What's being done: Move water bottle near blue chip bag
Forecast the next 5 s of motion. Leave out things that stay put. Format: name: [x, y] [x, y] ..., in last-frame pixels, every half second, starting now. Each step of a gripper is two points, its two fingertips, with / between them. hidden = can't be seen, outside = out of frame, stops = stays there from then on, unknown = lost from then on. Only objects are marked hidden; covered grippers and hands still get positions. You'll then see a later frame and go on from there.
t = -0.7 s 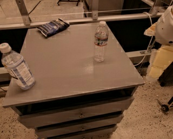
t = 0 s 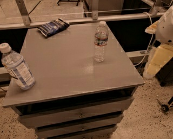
clear water bottle with red-edged label: [101, 42] [101, 42] [101, 42] [101, 42] [101, 42] [101, 41] [102, 37] [101, 38] [95, 34] [86, 29] [72, 23]
robot gripper with yellow fingers: [146, 77]/[145, 31] [132, 71]/[136, 32] [119, 65]/[126, 34] [111, 65]/[118, 36] [102, 62]/[109, 38] [96, 56]/[103, 40] [96, 48]/[99, 39] [95, 48]/[98, 39] [89, 44]/[93, 35] [81, 38]/[85, 30] [67, 32]/[71, 24]

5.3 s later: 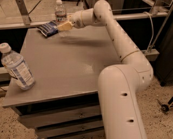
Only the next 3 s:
clear water bottle with red-edged label: [62, 19] [58, 18] [56, 19] [57, 20] [58, 21] stops
robot gripper with yellow fingers: [58, 28]/[61, 21] [54, 27]/[57, 20] [53, 27]/[56, 21] [54, 28]/[57, 22] [54, 29]/[57, 23] [55, 31]/[60, 21] [59, 33]/[62, 18]

